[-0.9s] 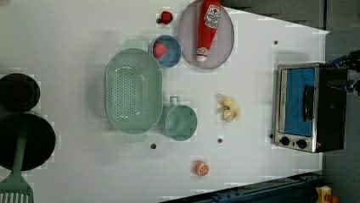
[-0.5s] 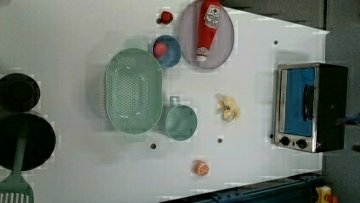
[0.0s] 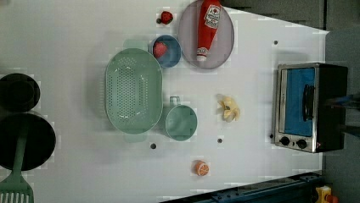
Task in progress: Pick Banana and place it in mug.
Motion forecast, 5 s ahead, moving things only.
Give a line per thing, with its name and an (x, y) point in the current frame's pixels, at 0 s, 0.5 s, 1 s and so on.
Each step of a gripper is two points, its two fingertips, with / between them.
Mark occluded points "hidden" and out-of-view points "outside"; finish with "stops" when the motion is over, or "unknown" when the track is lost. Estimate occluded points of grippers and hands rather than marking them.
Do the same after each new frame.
peeled yellow banana: (229, 108) (229, 108) (229, 108) (229, 109) (228, 110) (231, 106) (253, 110) (291, 114) (261, 129) (228, 143) (205, 144)
black robot gripper: (325, 103)/(339, 128) (268, 111)/(283, 129) (249, 108)/(265, 118) (231, 107)/(247, 114) (222, 109)/(232, 112) (227, 106)/(234, 108) (248, 110)/(255, 111) (283, 113)/(290, 114) (254, 127)/(260, 128) (221, 142)/(228, 143) (200, 143)/(207, 143)

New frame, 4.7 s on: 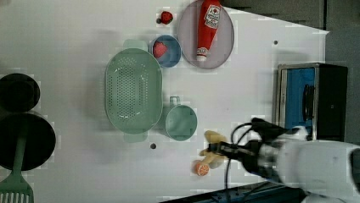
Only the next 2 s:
peeled yellow banana: (214, 150) (199, 139) (185, 128) (181, 125) (177, 122)
black robot gripper: (207, 148)/(214, 149) (194, 138)/(201, 138) (186, 128)/(193, 128) (235, 113)/(245, 126) (283, 98)/(296, 123)

